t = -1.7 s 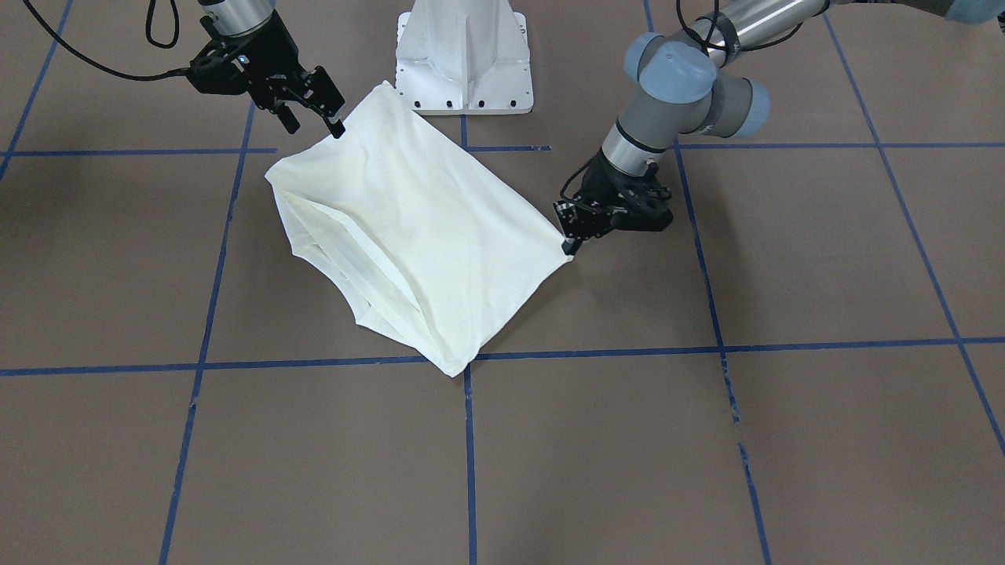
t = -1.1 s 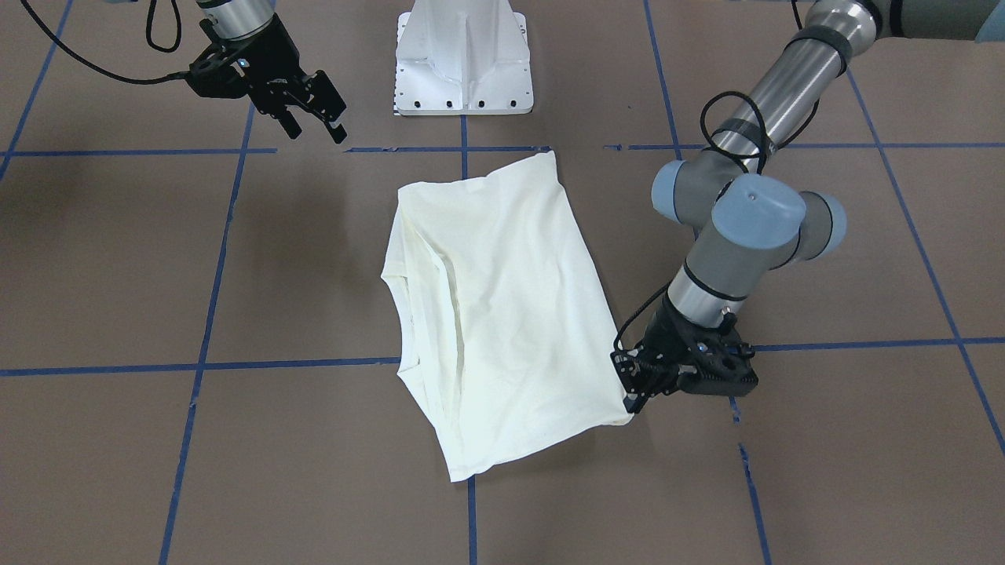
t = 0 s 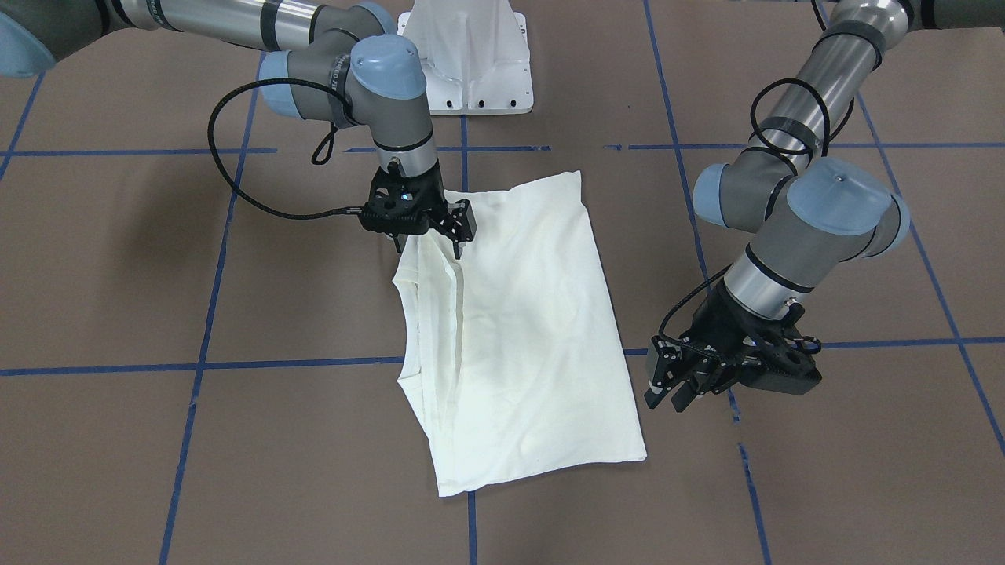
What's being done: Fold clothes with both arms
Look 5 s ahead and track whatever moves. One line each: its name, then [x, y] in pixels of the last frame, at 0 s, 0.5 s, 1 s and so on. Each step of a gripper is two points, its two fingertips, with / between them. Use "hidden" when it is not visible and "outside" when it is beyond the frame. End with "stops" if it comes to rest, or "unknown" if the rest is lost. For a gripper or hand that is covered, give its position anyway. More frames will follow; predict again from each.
robot's left gripper: [674, 408]/[648, 405] [676, 406]/[650, 402] [679, 397]/[653, 393] [678, 392]/[653, 388] [680, 391]/[655, 387] [684, 389]/[658, 384] [684, 388]/[658, 384] [684, 388]/[659, 384] [688, 385]/[663, 380] [692, 377]/[666, 372] [690, 376]/[665, 371]
robot's right gripper: [456, 258]/[403, 252] [455, 277]/[402, 274] [415, 289]/[361, 287] [434, 265]/[382, 257] [445, 218]/[402, 204] [447, 208]/[410, 191] [443, 217]/[410, 200] [439, 220]/[412, 206] [437, 219]/[419, 210] [435, 217]/[427, 214] [435, 212]/[434, 211]

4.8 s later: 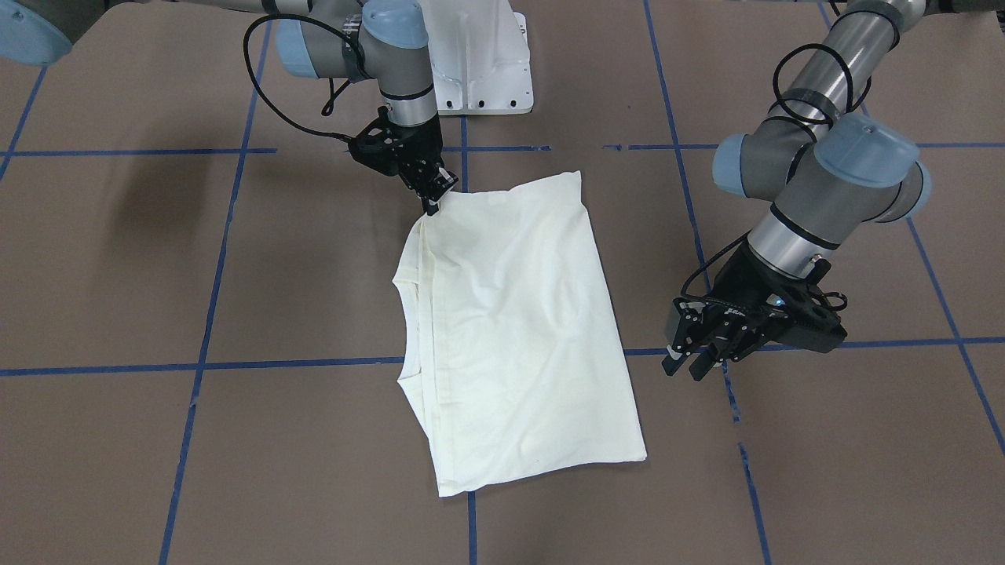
white T-shirt: [518, 334] [513, 327] [507, 320] [502, 314] [502, 313] [501, 311] [501, 307] [501, 305] [501, 307] [501, 308] [504, 314]
robot's left gripper: [691, 377]/[666, 372] [678, 366]/[653, 361] [634, 285]/[610, 281] [599, 216]/[577, 216] [572, 187]/[552, 191] [569, 182]/[551, 186] [561, 180]/[561, 180] [553, 158]/[553, 158] [549, 115]/[548, 115] [561, 214]/[561, 214] [602, 283]/[601, 283]
robot's right gripper: [433, 215]/[432, 215] [436, 201]/[435, 201] [424, 183]/[423, 183] [419, 179]/[418, 179] [418, 178]/[417, 178] [418, 178]/[417, 177] [416, 178]/[416, 178] [417, 168]/[417, 168] [397, 134]/[396, 133] [397, 219]/[396, 219] [426, 330]/[425, 329]

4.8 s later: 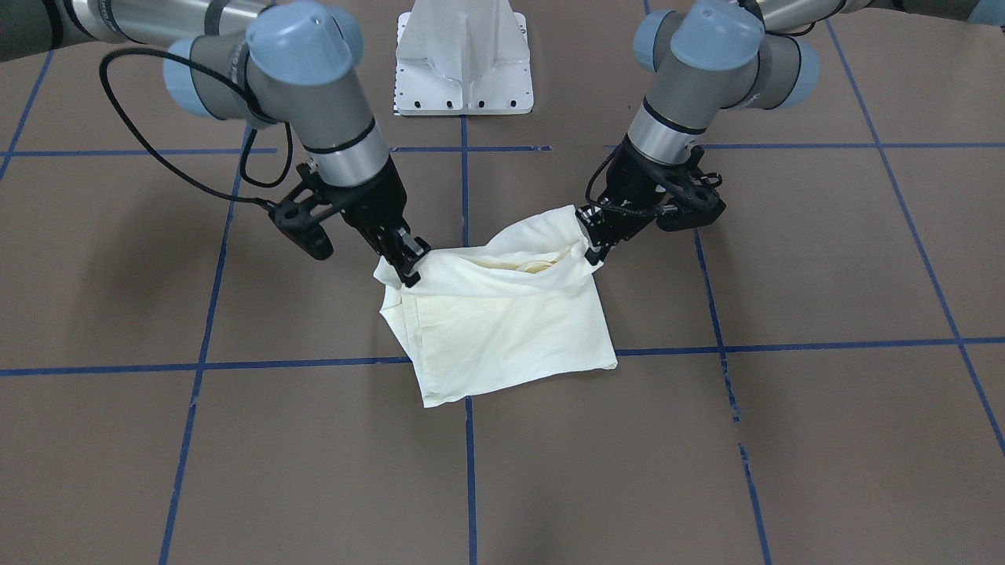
white T-shirt: [501, 309] [508, 320] [511, 325] [512, 327] [512, 328] [512, 329] stops
robot's left gripper: [590, 262]/[590, 262] [604, 306]/[603, 306] [623, 360]/[617, 361] [656, 354]/[640, 354] [615, 319]/[615, 318] [587, 297]/[587, 297] [568, 266]/[568, 266] [572, 238]/[571, 238] [565, 213]/[565, 213] [538, 239]/[538, 239] [545, 274]/[544, 274]
robot's right gripper: [412, 284]/[411, 283] [426, 360]/[425, 359] [432, 386]/[431, 386] [431, 390]/[430, 390] [431, 391]/[430, 390] [433, 391]/[432, 390] [435, 390]/[434, 389] [435, 390]/[434, 389] [434, 390]/[433, 389] [435, 418]/[418, 403] [439, 431]/[398, 392]

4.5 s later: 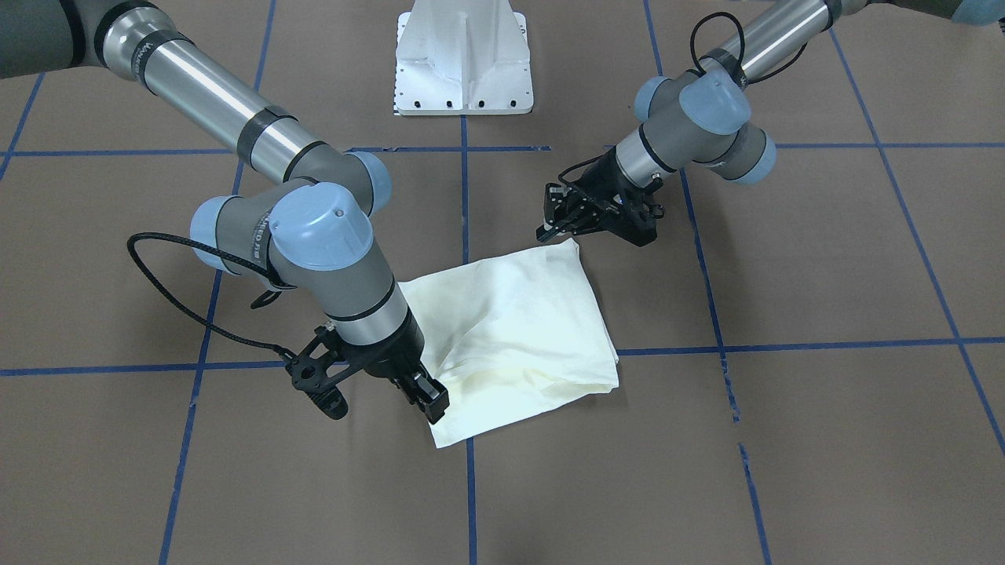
robot's left gripper: [539, 237]/[539, 237] [544, 273]/[543, 273] [573, 275]/[573, 275] [598, 291]/[598, 291] [618, 303]/[618, 303] [620, 304]/[620, 304] [620, 305]/[620, 305] [620, 305]/[620, 305] [597, 324]/[597, 324] [530, 355]/[529, 355] [499, 354]/[499, 354]
robot's right gripper: [435, 417]/[420, 403] [439, 431]/[398, 392] [440, 426]/[398, 388] [475, 393]/[433, 361] [488, 377]/[450, 347] [485, 378]/[472, 368] [493, 390]/[491, 389] [487, 406]/[482, 402] [477, 439]/[441, 410] [401, 441]/[361, 405] [387, 442]/[348, 406]

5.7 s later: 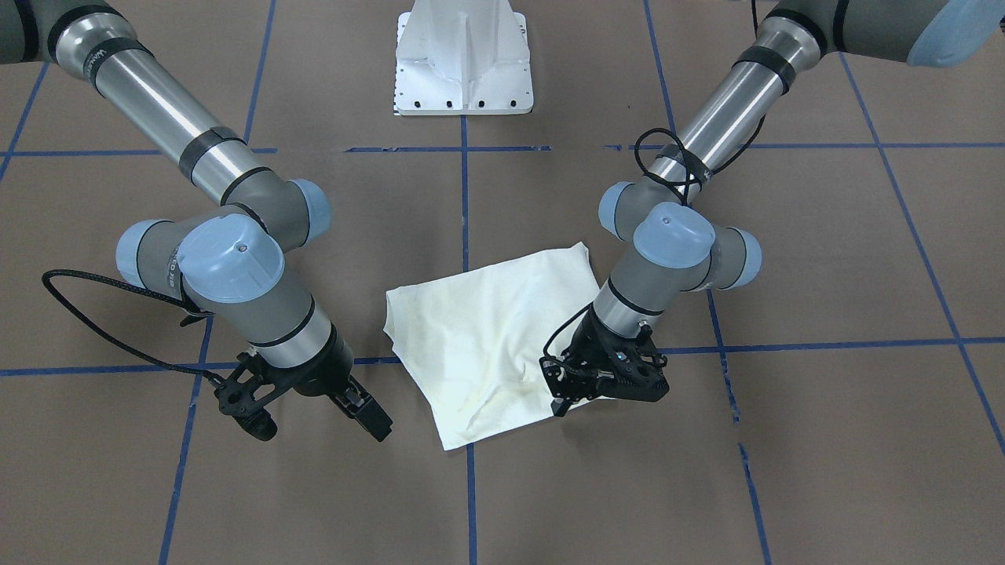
robot's left gripper: [554, 413]/[554, 413] [670, 458]/[670, 458] [908, 456]/[906, 455] outside outside outside outside outside outside outside outside
robot's right gripper: [383, 436]/[345, 402] [337, 444]/[296, 413] [97, 453]/[42, 437] outside outside outside outside outside outside outside outside

